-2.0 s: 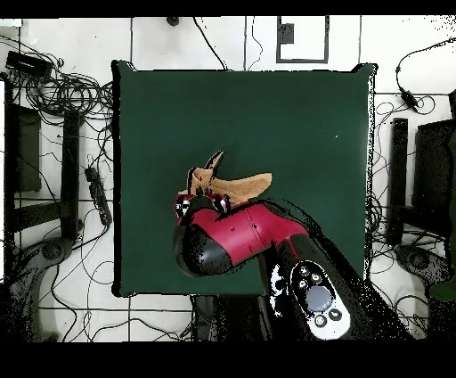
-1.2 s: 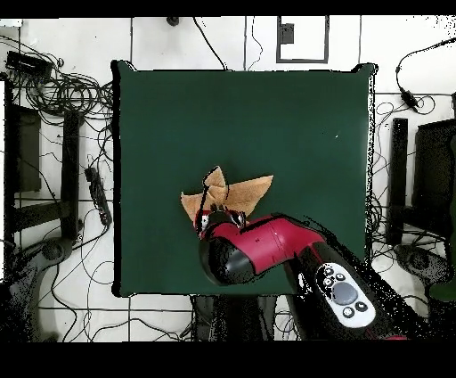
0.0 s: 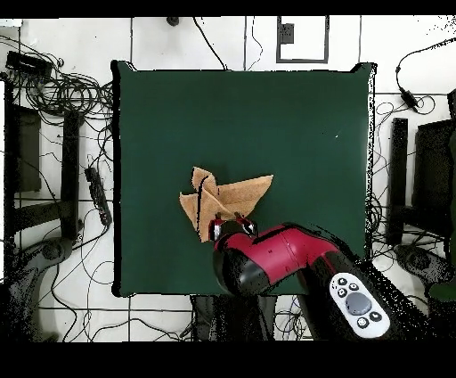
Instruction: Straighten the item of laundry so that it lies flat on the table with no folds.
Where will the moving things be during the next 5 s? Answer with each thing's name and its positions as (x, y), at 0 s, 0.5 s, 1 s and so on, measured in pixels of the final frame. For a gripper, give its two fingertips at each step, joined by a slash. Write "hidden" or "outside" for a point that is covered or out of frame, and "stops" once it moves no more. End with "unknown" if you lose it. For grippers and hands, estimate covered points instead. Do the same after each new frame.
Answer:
gripper: (222, 215)/(236, 215) (218, 224)/(232, 223) (213, 234)/(227, 233) (215, 232)/(229, 230) (221, 227)/(235, 226) (229, 221)/(244, 222) (222, 215)/(237, 215) (222, 201)/(237, 200) (220, 186)/(235, 184) (218, 182)/(232, 180) (211, 190)/(225, 186)

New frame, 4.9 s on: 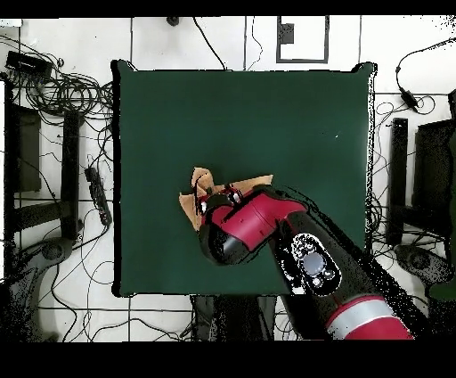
tan towel: (221, 203) (221, 204) (220, 206) (219, 207) (219, 207) (216, 209) (209, 212) (205, 213) stops
gripper: (212, 189)/(226, 186) (211, 195)/(225, 191) (222, 207)/(236, 203) (239, 220)/(253, 218) (233, 231)/(247, 228) (215, 243)/(229, 239) (183, 255)/(196, 250) (178, 257)/(191, 254) (171, 257)/(184, 256) (181, 255)/(181, 255) (181, 256)/(181, 256)

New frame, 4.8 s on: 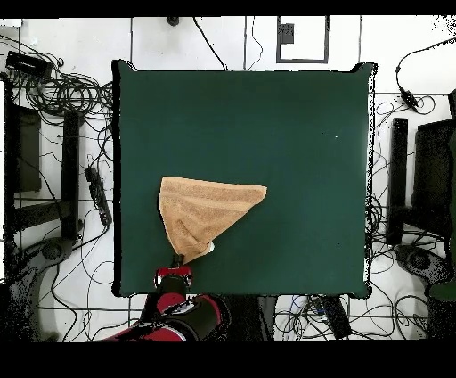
gripper: (180, 255)/(180, 255) (180, 259)/(180, 259) (173, 270)/(173, 270) (162, 269)/(162, 269) (168, 266)/(168, 266) (181, 264)/(181, 264) (190, 263)/(190, 263) (197, 253)/(197, 253) (199, 239)/(199, 239) (198, 226)/(198, 226) (190, 216)/(204, 218)

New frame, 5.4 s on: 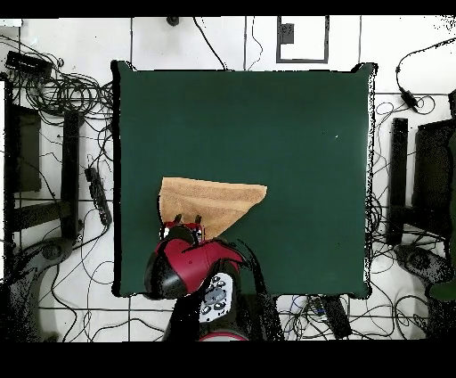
gripper: (185, 215)/(199, 217) (174, 225)/(188, 226) (172, 242)/(186, 243) (171, 250)/(185, 251) (171, 261)/(184, 262) (175, 270)/(188, 270) (175, 270)/(188, 270) (175, 270)/(188, 270) (184, 272)/(198, 274) (183, 265)/(197, 267) (175, 259)/(189, 261)

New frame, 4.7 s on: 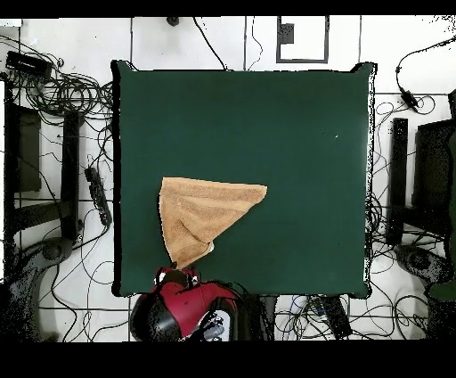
tan towel: (202, 215) (202, 215) (202, 215) (202, 215) (203, 214) (204, 214) (202, 215) (197, 218) (192, 218) (186, 220) (182, 223)
gripper: (179, 262)/(193, 264) (173, 255)/(187, 257) (164, 246)/(178, 246) (165, 242)/(178, 242) (179, 241)/(179, 241) (181, 241)/(181, 241) (174, 243)/(174, 243) (157, 247)/(157, 247) (152, 244)/(152, 244) (143, 243)/(143, 243) (139, 252)/(139, 252)

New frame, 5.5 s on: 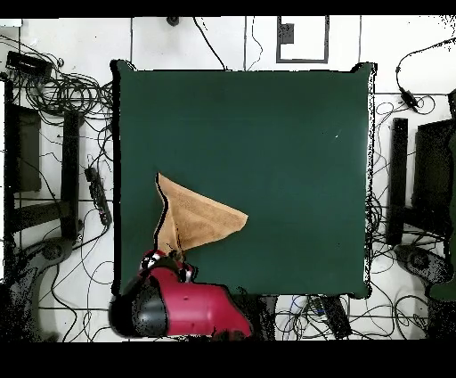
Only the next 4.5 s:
tan towel: (192, 222) (199, 225) (197, 228) (206, 235) (228, 238) (236, 243) (236, 247) (237, 245) (241, 242) (249, 234)
gripper: (181, 252)/(181, 252) (208, 256)/(208, 256) (201, 258)/(201, 258) (208, 268)/(208, 268) (243, 261)/(243, 261) (273, 259)/(273, 259) (270, 263)/(270, 263) (274, 252)/(274, 252) (278, 241)/(278, 241) (288, 225)/(288, 225)

